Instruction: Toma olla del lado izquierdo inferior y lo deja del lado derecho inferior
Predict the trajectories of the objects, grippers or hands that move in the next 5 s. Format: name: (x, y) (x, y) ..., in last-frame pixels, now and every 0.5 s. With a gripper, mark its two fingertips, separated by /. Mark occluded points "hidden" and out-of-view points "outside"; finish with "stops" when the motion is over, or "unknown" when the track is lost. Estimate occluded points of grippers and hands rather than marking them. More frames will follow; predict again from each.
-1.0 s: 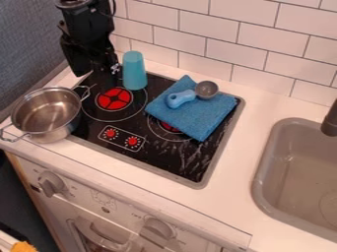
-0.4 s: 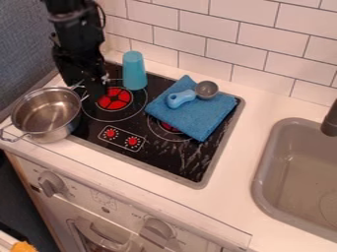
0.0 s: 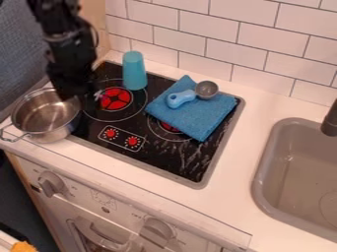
steel pot with two handles: (46, 115) (46, 115) (46, 115) (45, 113) (44, 112) (63, 101) (112, 110) (156, 149) (172, 155) (175, 154) (175, 154)
black robot gripper: (64, 99)/(90, 114) (55, 121)/(79, 136) (55, 128)/(75, 144) (57, 129)/(70, 139) (59, 129)/(64, 135) (81, 116)/(87, 123) (133, 132)/(139, 140) (170, 180)/(174, 189) (182, 185)/(187, 196) (176, 174)/(191, 199) (161, 148)/(187, 182)

